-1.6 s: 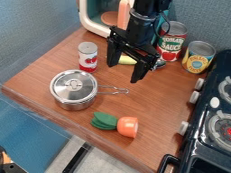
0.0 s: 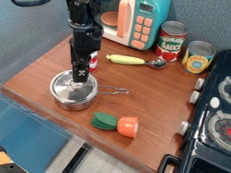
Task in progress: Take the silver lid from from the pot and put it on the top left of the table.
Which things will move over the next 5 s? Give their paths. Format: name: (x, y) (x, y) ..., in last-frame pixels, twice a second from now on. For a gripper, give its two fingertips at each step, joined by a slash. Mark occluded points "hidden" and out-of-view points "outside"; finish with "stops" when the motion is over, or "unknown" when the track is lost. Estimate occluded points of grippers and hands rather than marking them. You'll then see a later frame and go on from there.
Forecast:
silver lid: (74, 86) (74, 86) (74, 86) (71, 86) (70, 72) (76, 38) (83, 32) (83, 39) (79, 50) (75, 50) (75, 51)
black robot gripper: (78, 67)/(80, 82) (76, 78)/(77, 92) (77, 82)/(78, 92) (74, 83)/(75, 91) (73, 70)/(74, 76) (79, 36)/(81, 40) (84, 29)/(87, 33) (83, 36)/(87, 40) (79, 47)/(83, 51) (74, 46)/(80, 51) (68, 46)/(82, 53)

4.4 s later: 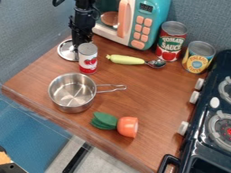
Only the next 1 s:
black robot gripper: (75, 47)/(79, 51) (69, 46)/(81, 52) (71, 33)/(84, 42)

